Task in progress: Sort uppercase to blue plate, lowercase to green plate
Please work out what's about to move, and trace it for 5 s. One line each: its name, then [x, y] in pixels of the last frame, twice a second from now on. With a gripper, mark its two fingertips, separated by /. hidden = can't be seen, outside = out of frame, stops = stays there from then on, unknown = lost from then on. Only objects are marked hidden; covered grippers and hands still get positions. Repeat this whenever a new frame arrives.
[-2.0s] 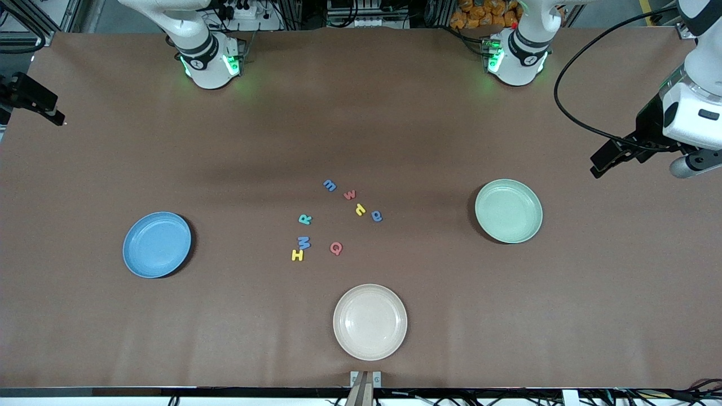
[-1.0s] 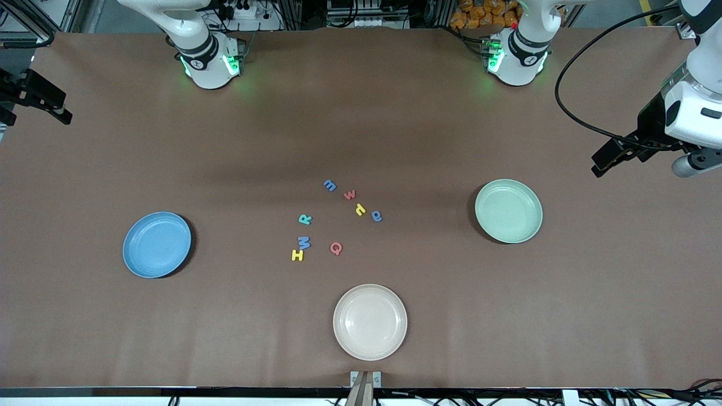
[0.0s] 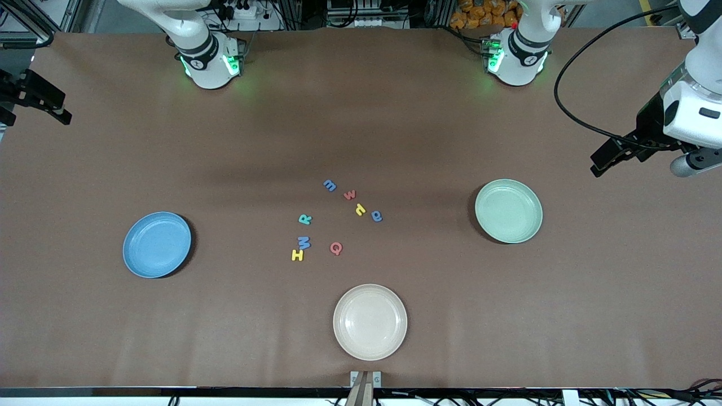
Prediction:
robot's left gripper: [596, 174]/[636, 159] [595, 174]/[636, 159] [591, 173]/[632, 159] [557, 180]/[597, 169] [492, 200]/[531, 194] [440, 209]/[475, 204] [431, 217]/[464, 210] [429, 222]/[462, 215] [419, 227]/[451, 222] [392, 225]/[423, 220] [371, 222]/[400, 217]
robot's right gripper: [18, 122]/[69, 121] [14, 121]/[65, 120] [15, 120]/[66, 119] [17, 126]/[67, 125] [22, 128]/[71, 128] [28, 133]/[76, 133] [34, 140]/[81, 139] [35, 141]/[82, 141] [40, 147]/[86, 147] [72, 180]/[114, 179] [112, 226]/[149, 224]

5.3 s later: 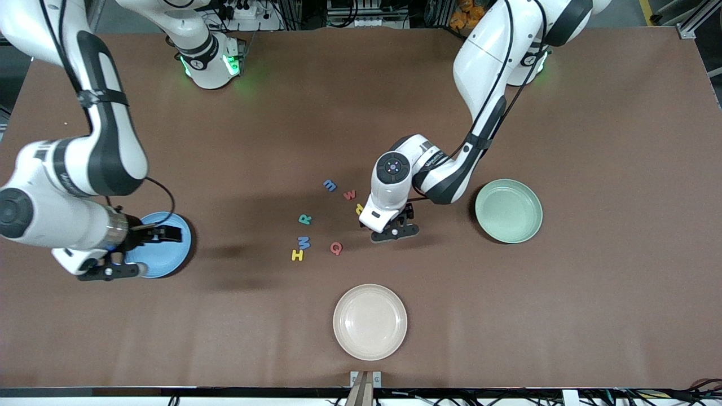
yellow uppercase H: [297, 255] [297, 255] [297, 255] hidden hidden hidden hidden [288, 265] [241, 272] [186, 258] [156, 249]
robot's left gripper: [371, 228]/[399, 222] [364, 222]/[392, 217] [365, 223]/[393, 217] [367, 223]/[389, 218] [368, 219]/[384, 214] [369, 218]/[382, 213] [371, 216]/[379, 214] [383, 216]/[391, 215] [431, 228]/[441, 228] [505, 226]/[515, 228] [507, 220]/[516, 221]
robot's right gripper: [144, 241]/[179, 237] [217, 251]/[248, 256] [261, 259]/[287, 272] [274, 258]/[302, 266] [281, 253]/[309, 260] [286, 249]/[314, 256] [289, 252]/[308, 257] [292, 256]/[302, 258] [236, 270]/[247, 272] [180, 259]/[191, 259] [143, 245]/[157, 244]

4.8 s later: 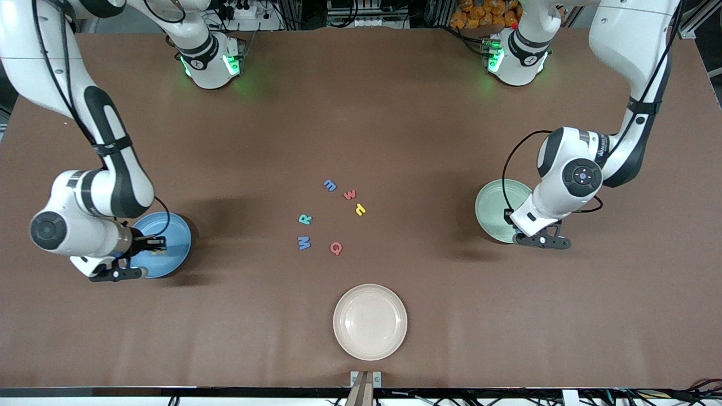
blue uppercase M: [303, 242] [303, 242] [303, 242] [303, 242] [303, 242] [303, 242] [303, 242] [284, 248] [260, 255] [235, 261] [192, 254]
robot's left gripper: [516, 227]/[525, 228] [497, 217]/[513, 218] [463, 220]/[494, 218] [399, 230]/[430, 228] [384, 231]/[409, 218] [368, 225]/[387, 205] [360, 224]/[379, 204] [357, 217]/[377, 198] [356, 216]/[377, 198] stops
robot's right gripper: [155, 248]/[165, 247] [141, 246]/[167, 243] [179, 247]/[209, 246] [233, 247]/[264, 246] [278, 237]/[308, 236] [290, 236]/[319, 234] [288, 241]/[316, 237] [295, 243]/[312, 241] [287, 251]/[298, 250] [231, 261]/[242, 261] [179, 255]/[191, 255]

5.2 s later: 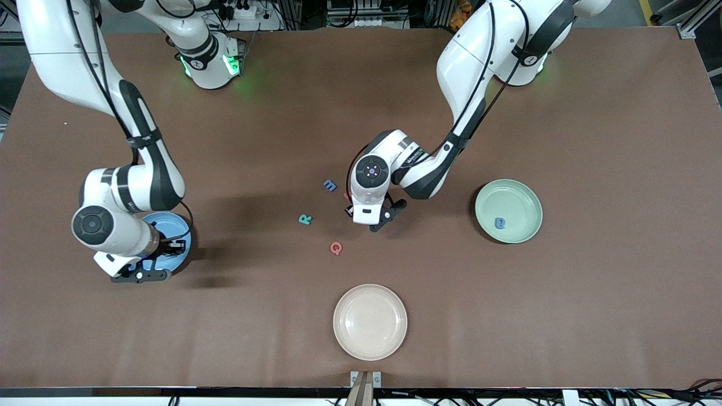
robot's left gripper: [359, 210]/[370, 201] [361, 208]/[368, 203] [366, 209]/[372, 204] [398, 216]/[405, 212] [440, 217]/[449, 213] [479, 201]/[488, 199] [495, 204]/[504, 203] [489, 204]/[505, 201] [475, 207]/[505, 202] [426, 218]/[454, 207] [395, 230]/[420, 215]
robot's right gripper: [166, 252]/[178, 252] [149, 249]/[168, 248] [147, 250]/[179, 249] [186, 248]/[217, 251] [234, 238]/[263, 248] [269, 230]/[295, 243] [289, 223]/[316, 232] [290, 218]/[317, 226] [292, 218]/[319, 225] [295, 219]/[318, 225] [301, 218]/[311, 221]

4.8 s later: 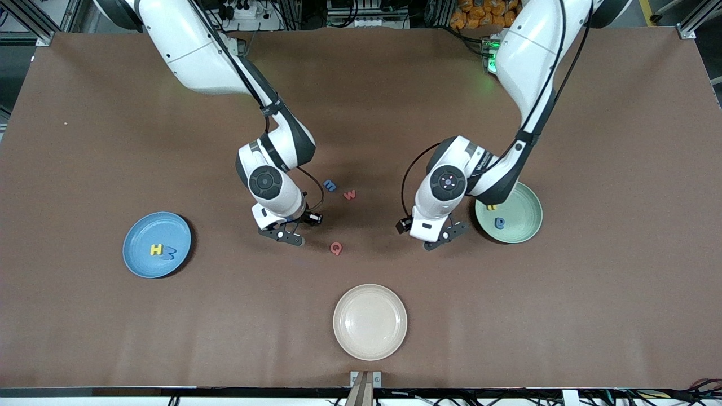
robot's left gripper: [406, 229]/[431, 215] [374, 223]/[398, 206] [350, 203]/[373, 187] [349, 203]/[371, 186] [343, 201]/[364, 184] [342, 201]/[362, 186] [346, 198]/[355, 191] [347, 199]/[355, 192] [355, 206]/[364, 199] [375, 214]/[384, 207] [426, 222]/[438, 217]
robot's right gripper: [301, 219]/[312, 222] [291, 224]/[302, 227] [226, 241]/[237, 243] [154, 244]/[166, 243] [128, 241]/[147, 238] [127, 245]/[156, 239] [137, 251]/[167, 244] [141, 253]/[172, 246] [147, 253]/[178, 247] [149, 256]/[181, 252] [182, 264]/[214, 262]

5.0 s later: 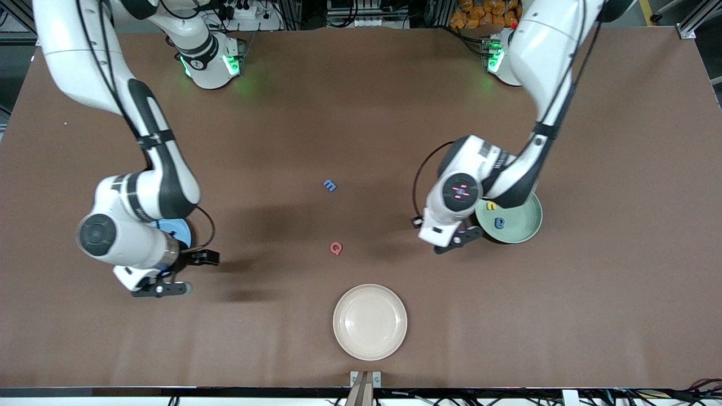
red uppercase Q: [336, 248] [336, 248] hidden hidden hidden hidden hidden hidden hidden [161, 235] [168, 236]
robot's left gripper: [426, 222]/[438, 217] [485, 210]/[498, 207] [496, 202]/[508, 201] [492, 200]/[518, 197] [480, 206]/[510, 201] [443, 224]/[470, 214] [410, 227]/[435, 213] [368, 216]/[391, 200] [334, 185]/[360, 173] [333, 188]/[361, 181] [327, 190]/[356, 186]
robot's right gripper: [182, 264]/[214, 262] [241, 263]/[272, 263] [294, 256]/[324, 257] [315, 249]/[344, 249] [319, 247]/[347, 248] [327, 250]/[338, 250] [304, 261]/[316, 262] [227, 265]/[239, 266] [163, 247]/[175, 247] [150, 231]/[162, 230] [133, 231]/[163, 230]

